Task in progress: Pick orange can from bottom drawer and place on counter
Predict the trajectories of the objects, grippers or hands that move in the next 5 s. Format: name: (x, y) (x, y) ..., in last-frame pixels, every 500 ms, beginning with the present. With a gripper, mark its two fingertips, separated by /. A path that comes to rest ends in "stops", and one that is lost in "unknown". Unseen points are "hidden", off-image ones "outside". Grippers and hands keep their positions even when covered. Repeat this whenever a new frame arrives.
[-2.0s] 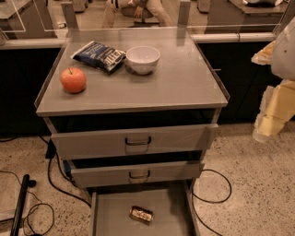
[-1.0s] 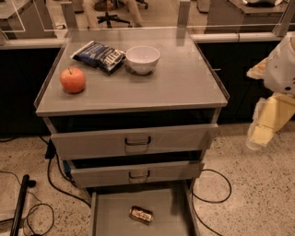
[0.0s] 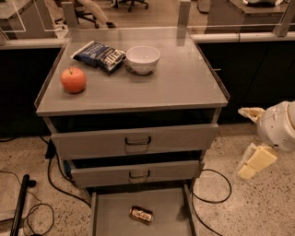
robot gripper: (238, 111)/(240, 177) (224, 122)/(225, 189) (217, 128)/(217, 194) (204, 147)/(200, 209) (196, 161)/(191, 219) (191, 171)/(185, 227) (185, 182)/(180, 234) (182, 184)/(176, 234) (178, 185)/(172, 234) (177, 191)/(170, 234) (174, 196)/(169, 234)

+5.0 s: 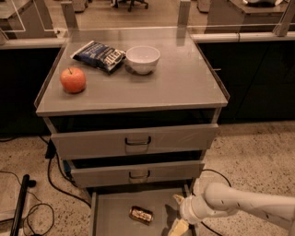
robot gripper: (174, 196)/(169, 234) (172, 195)/(167, 234) (171, 194)/(164, 234) (170, 194)/(162, 234) (168, 194)/(159, 234) (163, 196)/(154, 234) (159, 199)/(149, 234) (156, 200)/(147, 234) (154, 201)/(145, 234) (152, 203)/(144, 230) (150, 206)/(143, 226)

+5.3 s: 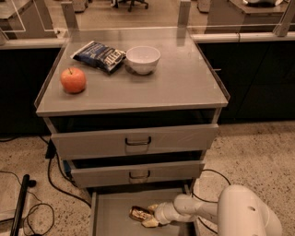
orange can: (141, 215) (142, 215) (146, 213) (151, 212) (156, 210) (162, 208) (169, 201) (176, 191) (179, 188) (180, 188) (180, 182)
robot gripper: (148, 207)/(142, 224) (150, 207)/(143, 223) (153, 206)/(147, 222) (158, 204)/(153, 221) (162, 202)/(158, 220) (168, 199)/(164, 218) (175, 192)/(171, 212) (182, 183)/(179, 202) (185, 179)/(182, 199) (186, 178)/(183, 200) (185, 171)/(183, 194)

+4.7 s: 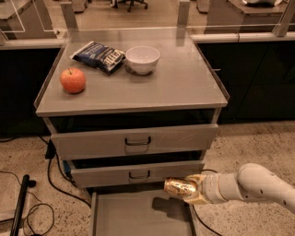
orange can: (181, 188) (180, 179) (179, 170) (180, 159) (186, 147) (193, 134) (192, 123) (187, 103) (182, 89) (177, 77) (174, 74)
robot gripper: (186, 177)/(183, 200) (185, 167)/(183, 191) (183, 157)/(183, 183) (184, 147)/(185, 173) (192, 135)/(191, 161) (199, 123)/(196, 149) (197, 112)/(195, 139) (193, 91)/(190, 117) (190, 77)/(185, 101) (186, 66)/(179, 89) (185, 63)/(177, 85)

